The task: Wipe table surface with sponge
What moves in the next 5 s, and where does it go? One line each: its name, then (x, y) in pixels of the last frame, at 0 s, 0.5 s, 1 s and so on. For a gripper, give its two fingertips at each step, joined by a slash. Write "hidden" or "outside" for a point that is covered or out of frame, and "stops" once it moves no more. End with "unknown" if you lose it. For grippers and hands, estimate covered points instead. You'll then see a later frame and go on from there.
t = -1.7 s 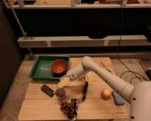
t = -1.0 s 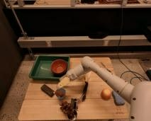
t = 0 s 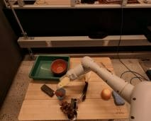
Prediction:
robot's right gripper: (60, 81)/(57, 88) (60, 81)/(57, 88) (65, 73)/(60, 80) (85, 66)/(71, 72) (107, 67)/(88, 71) (109, 67)/(89, 71) (110, 69)/(92, 72) (122, 73)/(105, 76) (125, 82)/(109, 83) (126, 83)/(110, 84) (126, 83)/(110, 84)

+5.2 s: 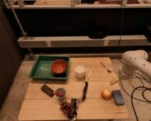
blue sponge: (118, 97) (118, 97) (118, 97) (118, 97) (118, 97) (118, 98) (117, 97) (117, 96) (116, 91) (115, 85) (111, 85)
robot's right gripper: (127, 83)/(111, 84) (131, 86)/(115, 88) (130, 92)/(115, 94) (129, 94)/(114, 98) (128, 96)/(113, 100) (123, 97)/(114, 100) (121, 97)/(114, 99) (120, 97)/(114, 99) (120, 92)/(113, 93) (119, 84)/(112, 86) (116, 85)/(109, 86)

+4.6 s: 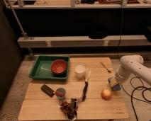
blue sponge: (114, 84) (110, 85) (105, 86) (100, 90) (104, 94) (108, 90) (105, 87) (101, 83) (99, 87) (104, 89) (107, 86)
red-yellow apple: (106, 94) (105, 96) (103, 98) (102, 103) (105, 108) stops
robot's right gripper: (118, 84)/(111, 85) (115, 84)/(109, 86) (113, 84)/(107, 86) (104, 89)/(98, 91) (108, 92)/(102, 96) (112, 89)/(106, 91) (111, 82)/(105, 84) (104, 82)/(98, 84) (101, 85)/(96, 88) (108, 87)/(102, 90) (112, 83)/(106, 86)

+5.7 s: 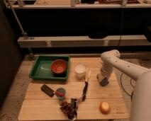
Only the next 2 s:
blue sponge: (103, 80) (105, 83) (108, 86) (110, 89) (109, 84)
robot's right gripper: (106, 79)/(100, 81) (101, 80)/(95, 83) (104, 88)/(98, 91) (113, 88)/(108, 90) (114, 82)/(108, 84)

